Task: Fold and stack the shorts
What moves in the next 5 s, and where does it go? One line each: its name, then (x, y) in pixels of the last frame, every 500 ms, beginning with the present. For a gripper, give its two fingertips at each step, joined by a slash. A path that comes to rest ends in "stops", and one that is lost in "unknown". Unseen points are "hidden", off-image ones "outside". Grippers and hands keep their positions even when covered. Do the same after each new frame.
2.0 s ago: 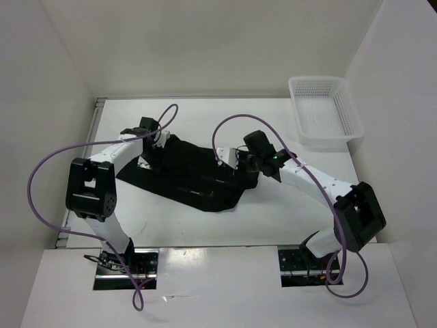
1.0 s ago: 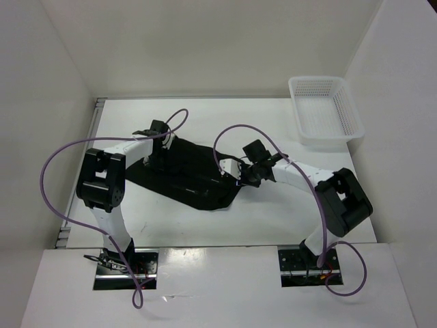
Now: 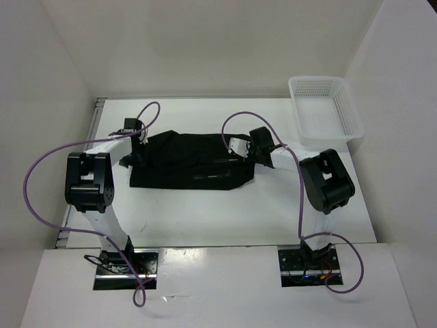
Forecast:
black shorts: (192, 161) (195, 160) (195, 159) (195, 159) (196, 160) (197, 160) (197, 161) (196, 160) (196, 157) (199, 151) (198, 153)
robot's left gripper: (129, 167)/(141, 169) (140, 165)/(151, 168) (120, 156)/(139, 159) (163, 157)/(174, 161) (170, 170)/(178, 174) (168, 168)/(176, 172) (165, 165)/(173, 169) (167, 168)/(167, 168) (160, 132)/(160, 132) (136, 92)/(136, 92) (156, 119)/(168, 122)
robot's right gripper: (259, 154)/(259, 154) (260, 142)/(260, 142) (259, 143)/(259, 143) (259, 146)/(259, 146) (259, 149)/(259, 149) (259, 149)/(259, 149) (260, 151)/(260, 151) (260, 151)/(260, 151) (257, 138)/(257, 138) (251, 113)/(251, 113) (249, 132)/(249, 132)

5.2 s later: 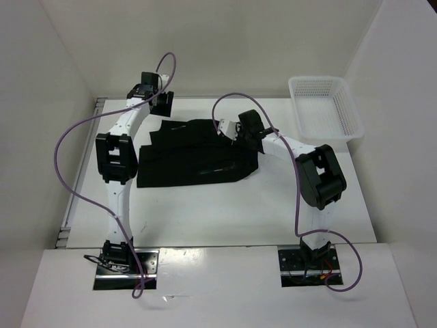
black shorts: (198, 154) (198, 154) (197, 152) (195, 145) (196, 154) (193, 158) (192, 153) (193, 144) stops
robot's left gripper: (157, 113)/(170, 115) (159, 122)/(172, 124) (168, 123)/(168, 123) (159, 80)/(159, 80) (148, 118)/(148, 118) (135, 124)/(135, 124) (136, 108)/(136, 108) (140, 91)/(140, 91) (132, 93)/(144, 94) (129, 139)/(145, 141) (150, 156)/(163, 160)
robot's right gripper: (248, 139)/(248, 139) (247, 141)/(247, 141) (247, 143)/(247, 143) (247, 126)/(247, 126) (245, 138)/(245, 138) (244, 141)/(244, 141) (245, 134)/(245, 134) (243, 110)/(243, 110) (238, 108)/(254, 98) (241, 144)/(256, 129) (244, 172)/(258, 159)

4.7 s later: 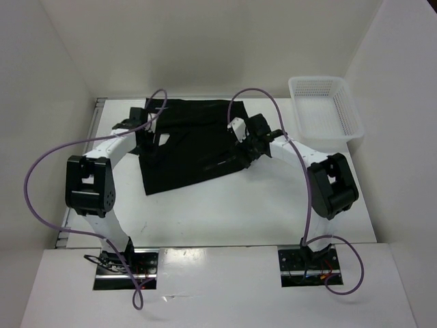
black shorts: (193, 142) (193, 142) (192, 141) (190, 140) (187, 140) (189, 141) (190, 141) (190, 143) (200, 160) (207, 172) (209, 176)
robot's left gripper: (140, 153)/(154, 156) (148, 157)/(158, 159) (149, 155)/(149, 155) (143, 133)/(143, 133) (127, 136)/(139, 138) (147, 172)/(159, 176) (146, 176)/(158, 180) (146, 177)/(158, 181) (141, 188)/(153, 193) (139, 205)/(151, 211) (146, 148)/(161, 152)
robot's right gripper: (243, 162)/(257, 147) (242, 172)/(256, 160) (239, 164)/(253, 155) (247, 155)/(248, 154) (246, 155)/(248, 154) (247, 153)/(254, 147) (239, 146)/(247, 136) (242, 157)/(242, 156) (244, 186)/(244, 186) (260, 209)/(260, 209) (235, 164)/(238, 156)

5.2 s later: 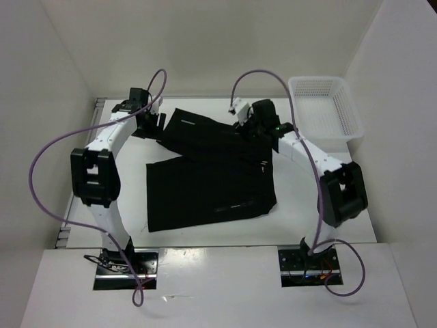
black shorts: (209, 176) (209, 176) (208, 176) (206, 176) (206, 176) (205, 176) (201, 180) (201, 180) (201, 179) (205, 174) (206, 182)
robot's left gripper: (147, 138)/(162, 140) (154, 142)/(168, 144) (163, 146)/(163, 146) (150, 131)/(167, 135) (162, 118)/(179, 121) (179, 118)/(180, 119) (182, 120)/(182, 120) (181, 120)/(181, 120) (180, 121)/(180, 121) (177, 114)/(177, 114) (154, 127)/(154, 127)
robot's right gripper: (242, 137)/(247, 131) (256, 137)/(266, 132) (256, 141)/(268, 135) (253, 133)/(265, 126) (254, 135)/(266, 129) (253, 140)/(264, 132) (250, 147)/(258, 139) (249, 143)/(257, 136) (258, 152)/(262, 148) (261, 142)/(261, 142) (252, 140)/(252, 140)

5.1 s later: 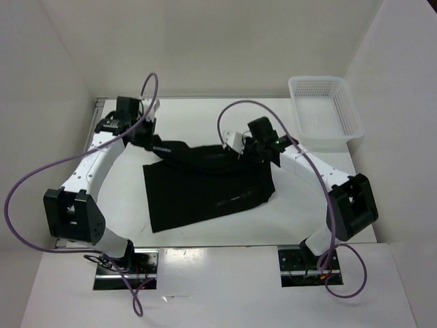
black shorts: (206, 184) (204, 193) (206, 197) (207, 200) (208, 201) (207, 202) (206, 203) stops
robot's left gripper: (153, 143)/(153, 143) (150, 177)/(150, 177) (152, 206)/(152, 206) (146, 211)/(153, 213) (148, 192)/(156, 195) (160, 182)/(166, 184) (162, 184)/(167, 186) (162, 185)/(166, 186) (159, 186)/(164, 188) (177, 186)/(182, 190) (200, 199)/(205, 203)
robot's right gripper: (251, 153)/(251, 153) (259, 170)/(259, 170) (261, 188)/(261, 188) (268, 203)/(265, 188) (226, 182)/(226, 179) (221, 186)/(221, 186) (226, 196)/(226, 196) (230, 205)/(230, 205) (241, 217)/(241, 217) (239, 211)/(239, 211) (237, 187)/(237, 187)

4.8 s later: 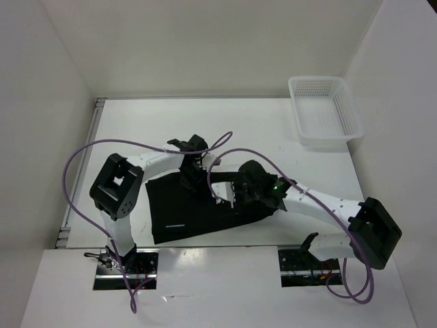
black shorts: (205, 204) (206, 207) (208, 209) (208, 209) (207, 208) (207, 209) (209, 210) (211, 209) (212, 208) (214, 207) (204, 198)
robot's left gripper: (194, 195)/(199, 199) (205, 211)/(209, 215) (198, 231)/(203, 237) (194, 236)/(199, 244) (168, 214)/(179, 225) (172, 217)/(183, 224) (173, 225)/(181, 229) (178, 228)/(178, 228) (180, 217)/(180, 217) (176, 210)/(176, 210) (166, 169)/(166, 169)
robot's right gripper: (231, 195)/(231, 195) (242, 192)/(242, 192) (243, 190)/(243, 190) (248, 193)/(248, 193) (262, 199)/(258, 186) (271, 211)/(266, 199) (275, 216)/(270, 205) (280, 215)/(275, 204) (279, 217)/(273, 205) (279, 215)/(279, 215) (257, 189)/(257, 189)

